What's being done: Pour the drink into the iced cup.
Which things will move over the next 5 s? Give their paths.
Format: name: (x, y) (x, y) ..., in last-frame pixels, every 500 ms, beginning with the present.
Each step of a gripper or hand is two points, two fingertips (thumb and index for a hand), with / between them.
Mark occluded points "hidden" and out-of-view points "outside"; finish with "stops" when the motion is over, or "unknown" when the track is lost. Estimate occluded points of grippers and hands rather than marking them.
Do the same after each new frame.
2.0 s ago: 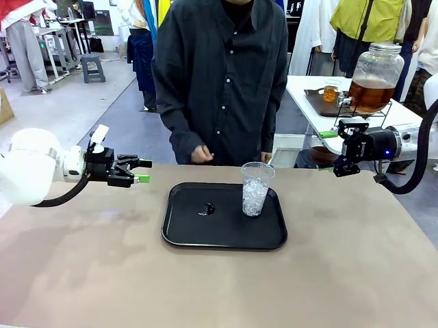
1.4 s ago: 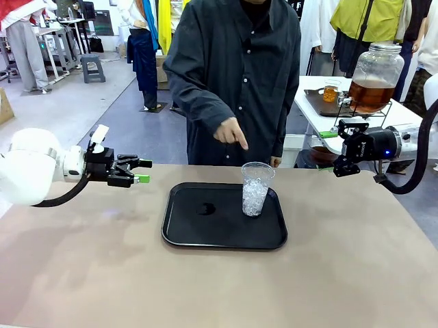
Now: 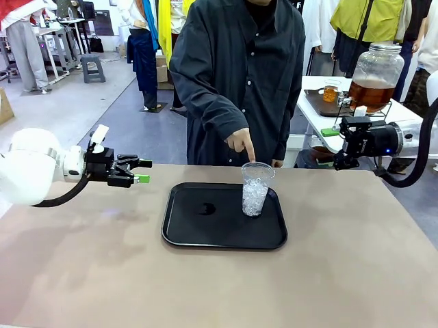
hand on the left: (244, 147)/(253, 162) (244, 147)/(253, 162) (246, 145)/(254, 160) (244, 143)/(253, 158) (245, 143)/(254, 158) (247, 144)/(256, 159) (248, 145)/(256, 160) (248, 146)/(256, 161) (239, 148)/(246, 161) (225, 151)/(229, 161) (212, 155)/(211, 161)
robot's right gripper: (318, 162)/(322, 134) (313, 148)/(322, 136) (311, 149)/(320, 140) (308, 144)/(317, 142) (296, 158)/(301, 176) (294, 167)/(297, 186) (291, 170)/(295, 190) (278, 177)/(281, 195) (268, 180)/(271, 199) (261, 181)/(265, 199) (253, 181)/(257, 200)

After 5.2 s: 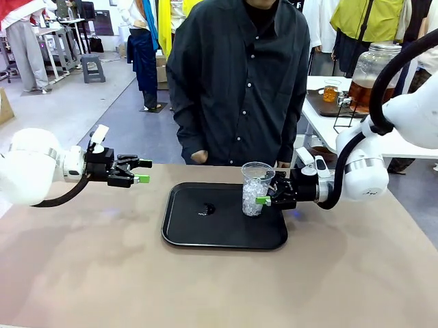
clear plastic cup with ice: (255, 189) (254, 188) (255, 180) (258, 155) (260, 128) stops
hand on the left: (206, 156)/(204, 161) (193, 164)/(190, 171) outside outside outside outside (244, 130)/(238, 134) (263, 102)/(246, 107) (270, 106)/(268, 122) stops
robot's right gripper: (251, 182)/(255, 200) (249, 182)/(251, 195) (247, 180)/(249, 190) (254, 141)/(256, 151) (254, 124)/(255, 132) stops

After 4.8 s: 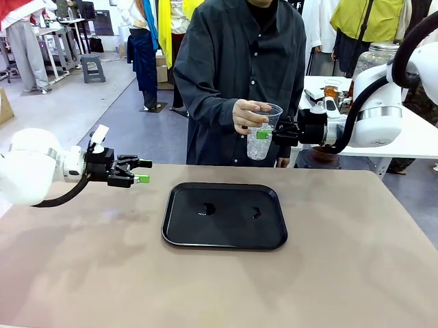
clear plastic cup with ice: (261, 131) (261, 130) (265, 127) (263, 127) (262, 127) (262, 127) (259, 130) (262, 134) (281, 131) (310, 124) (320, 122)
hand on the left: (271, 107)/(268, 120) (271, 107)/(268, 120) (274, 103)/(272, 115) (274, 103)/(270, 115) (273, 103)/(268, 115) (273, 104)/(267, 115) (270, 107)/(265, 119) (271, 111)/(271, 125) (294, 110)/(296, 122) (332, 104)/(329, 114) (345, 104)/(340, 112)
hand on the right: (279, 164)/(282, 169) (279, 164)/(282, 169) (279, 163)/(283, 169) (280, 163)/(283, 169) (280, 163)/(283, 168) (280, 163)/(283, 168) (278, 163)/(282, 168) (272, 158)/(274, 161) outside outside outside
robot's right gripper: (255, 125)/(256, 133) (255, 124)/(256, 133) (260, 123)/(263, 134) (281, 127)/(284, 139) (296, 147)/(303, 163) (308, 155)/(317, 172) stops

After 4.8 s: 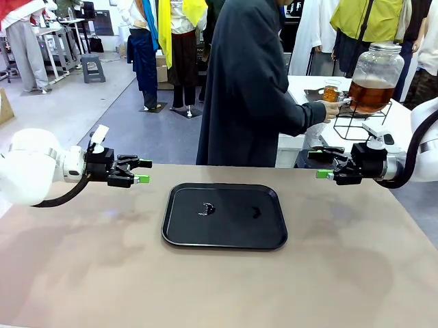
clear plastic cup with ice: (318, 123) (322, 120) (331, 117) stops
hand on the left: (344, 102)/(339, 111) (347, 107)/(342, 113) (349, 93)/(352, 91) stops

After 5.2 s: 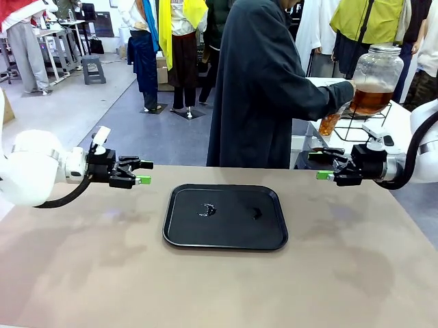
clear plastic cup with ice: (333, 118) (333, 118) (329, 117) (323, 120) (310, 101) (335, 84) (339, 98) stops
hand on the left: (351, 96)/(355, 92) (346, 96)/(350, 92) (345, 97)/(350, 92) (344, 102)/(348, 97) (323, 128)/(322, 139) (307, 143)/(305, 150) (302, 145)/(300, 151) (302, 144)/(301, 150) (295, 153)/(292, 159) (287, 160)/(284, 165) (282, 163)/(279, 168)
hand on the right: outside outside outside outside (311, 101)/(318, 94) (337, 87)/(342, 79) (343, 94)/(348, 90) (339, 98)/(343, 89) outside outside outside

